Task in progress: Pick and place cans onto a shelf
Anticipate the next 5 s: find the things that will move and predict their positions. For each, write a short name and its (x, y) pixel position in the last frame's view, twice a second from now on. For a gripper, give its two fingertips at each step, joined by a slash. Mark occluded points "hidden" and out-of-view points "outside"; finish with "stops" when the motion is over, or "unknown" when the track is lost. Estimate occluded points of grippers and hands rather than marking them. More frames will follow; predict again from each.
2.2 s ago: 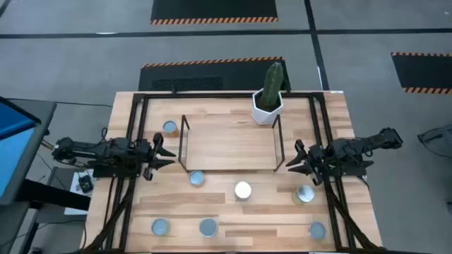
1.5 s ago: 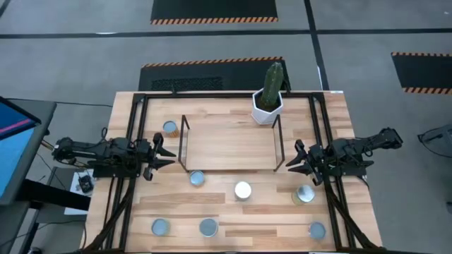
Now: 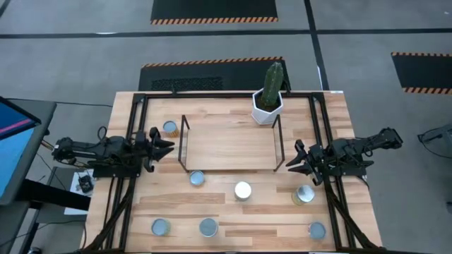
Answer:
small orange can: (171, 129) (171, 129) (171, 129) (171, 129) (171, 129) (171, 129) (171, 129) (171, 129) (171, 130) (171, 134) (174, 156)
robot's left gripper: (174, 144)/(174, 148) (173, 134)/(172, 136) (155, 117)/(155, 119) (161, 108)/(164, 110) (161, 99)/(165, 102) (163, 100)/(167, 102) (164, 110)/(168, 111) (158, 114)/(165, 116) (162, 110)/(168, 111) (171, 125)/(171, 125) (159, 143)/(159, 143)
robot's right gripper: (288, 170)/(285, 165) (291, 165)/(288, 160) (323, 142)/(318, 137) (321, 123)/(319, 118) (315, 118)/(314, 114) (314, 119)/(313, 115) (310, 121)/(309, 117) (307, 123)/(306, 119) stops

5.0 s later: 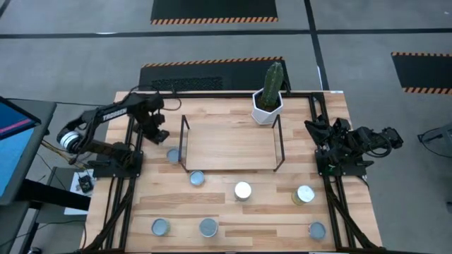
small orange can: (174, 156) (174, 156) (174, 156) (174, 156) (174, 156) (174, 156) (174, 156) (173, 155) (162, 136) (193, 126) (234, 118)
robot's left gripper: (159, 143)/(159, 143) (158, 134)/(158, 134) (156, 149)/(156, 149) (164, 150)/(164, 150) (167, 150)/(168, 152) (166, 148)/(170, 153) (170, 150)/(172, 153) (172, 150)/(172, 150) (157, 134)/(157, 134) (186, 108)/(187, 108) (229, 109)/(229, 109)

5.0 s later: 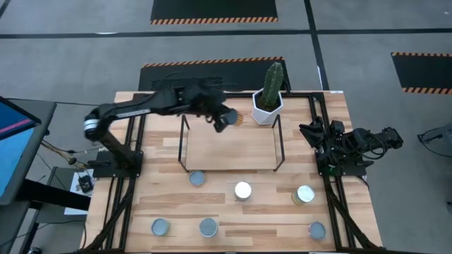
small orange can: (234, 118) (246, 130) (246, 145) (246, 151) stops
yellow and blue can: (303, 195) (303, 195) (303, 195) (303, 195) (303, 195) (303, 195) (303, 195) (303, 195) (303, 196) (301, 198) (293, 203)
robot's left gripper: (229, 109)/(229, 109) (244, 121)/(244, 121) (246, 137)/(246, 137) (245, 144)/(245, 144) (248, 139)/(248, 142) (231, 130)/(231, 135) (196, 115)/(197, 120) (174, 96)/(176, 101) (172, 104)/(174, 108) (172, 106)/(174, 110) (154, 100)/(157, 104)
robot's right gripper: (300, 129)/(300, 125) (299, 130)/(299, 126) (299, 130)/(298, 126) (299, 130)/(298, 126) (299, 130)/(298, 126) (307, 132)/(305, 127) (304, 153)/(304, 150) (309, 176)/(311, 172) (307, 189)/(310, 182) (302, 191)/(307, 183) (297, 193)/(297, 193)

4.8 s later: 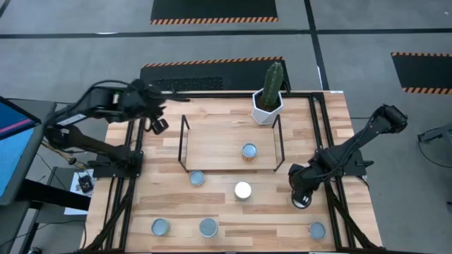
yellow and blue can: (299, 199) (276, 194) (229, 141) (214, 128) (217, 135) (220, 141) (224, 145) (224, 148) (224, 149) (225, 149) (220, 147)
robot's left gripper: (162, 103)/(164, 107) (146, 97)/(149, 101) (142, 93)/(145, 97) (142, 92)/(145, 96) (143, 92)/(146, 95) (151, 93)/(155, 97) stops
robot's right gripper: (299, 193)/(300, 191) (288, 194)/(288, 194) (239, 128)/(239, 128) (220, 124)/(220, 124) (220, 132)/(220, 132) (228, 136)/(228, 136) (228, 139)/(230, 137) (231, 136)/(233, 134) (238, 147)/(238, 146) stops

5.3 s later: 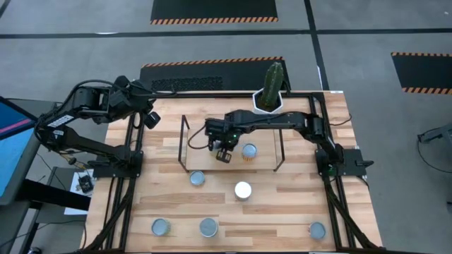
yellow and blue can: (218, 146) (200, 143) (200, 143) (199, 140) (198, 136) stops
silver can with pale label: (242, 191) (242, 191) (242, 191) (242, 191) (242, 191) (242, 191) (242, 191) (242, 191) (241, 192) (240, 193) (224, 173)
robot's right gripper: (224, 148)/(225, 147) (209, 146)/(210, 145) (207, 154)/(207, 153) (205, 148)/(205, 147) (205, 136)/(205, 135) (217, 139)/(218, 138) (237, 172)/(238, 170) (241, 185)/(244, 178) (247, 188)/(249, 180) (242, 181)/(243, 181) (228, 166)/(228, 166)

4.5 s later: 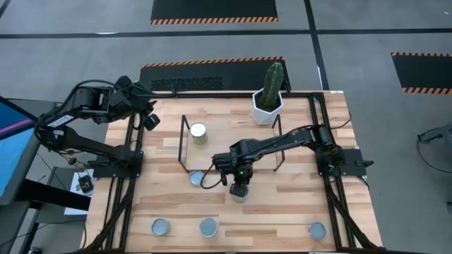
silver can with pale label: (239, 193) (223, 171) (212, 156) (212, 158) (215, 154) (215, 155) (215, 155) (208, 154) (198, 153) stops
robot's right gripper: (243, 180)/(243, 180) (227, 164)/(227, 164) (218, 146)/(218, 146) (220, 149)/(220, 149) (218, 147)/(220, 145) (222, 141)/(224, 138) (231, 158)/(233, 155) (217, 153)/(218, 150) (206, 151)/(207, 148) (210, 148)/(211, 145) (244, 160)/(245, 157)

